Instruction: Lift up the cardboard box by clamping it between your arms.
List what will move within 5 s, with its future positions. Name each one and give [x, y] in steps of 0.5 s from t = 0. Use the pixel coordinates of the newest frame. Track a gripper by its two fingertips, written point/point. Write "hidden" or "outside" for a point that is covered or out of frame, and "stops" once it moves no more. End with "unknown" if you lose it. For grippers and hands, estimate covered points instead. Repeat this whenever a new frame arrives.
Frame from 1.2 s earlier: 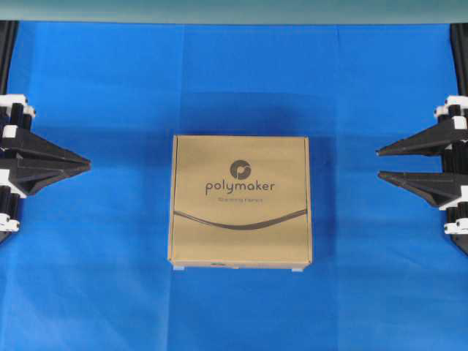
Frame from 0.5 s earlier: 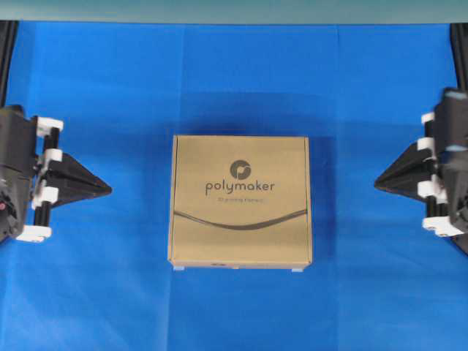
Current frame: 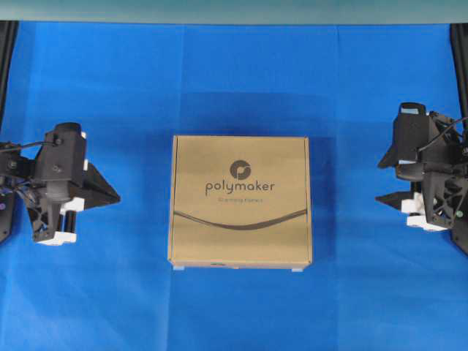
brown Polymaker cardboard box: [240, 202] [240, 202] [240, 202] [240, 202] [239, 202] [238, 202] [237, 200] [239, 194] [239, 182] [240, 171] [241, 172]
left gripper: [120, 197]/[120, 200] [127, 178]/[127, 217] [148, 175]/[149, 214] [164, 174]/[165, 213] [171, 174]/[170, 213] [172, 172]/[169, 212] [169, 163]/[165, 205] [167, 151]/[163, 197] [158, 133]/[154, 184] [152, 120]/[146, 175] [153, 122]/[148, 176]
right gripper: [377, 166]/[374, 198] [391, 168]/[388, 206] [366, 169]/[364, 206] [330, 169]/[329, 206] [310, 170]/[310, 209] [306, 172]/[307, 211] [310, 167]/[310, 208] [318, 156]/[319, 201] [327, 139]/[328, 189] [334, 126]/[336, 180] [335, 127]/[338, 181]

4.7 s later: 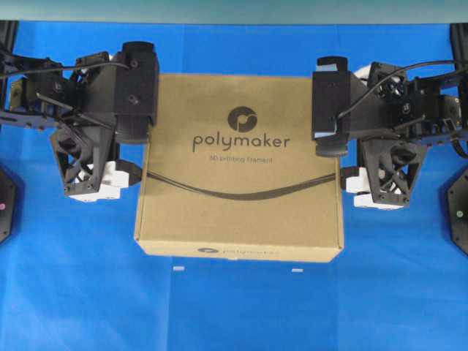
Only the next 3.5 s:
brown Polymaker cardboard box: [240, 169] [242, 173] [246, 181] [246, 191] [243, 198] [240, 202] stops
left gripper: [151, 117]/[145, 173] [155, 124]/[150, 178] [164, 137]/[160, 186] [171, 152]/[168, 198] [172, 164]/[169, 205] [173, 171]/[170, 211] [171, 174]/[169, 212] [167, 173]/[165, 211]
right gripper: [336, 123]/[339, 178] [335, 128]/[337, 182] [331, 140]/[334, 190] [324, 155]/[326, 200] [315, 165]/[317, 206] [309, 171]/[311, 210] [312, 172]/[314, 211] [317, 172]/[319, 210]

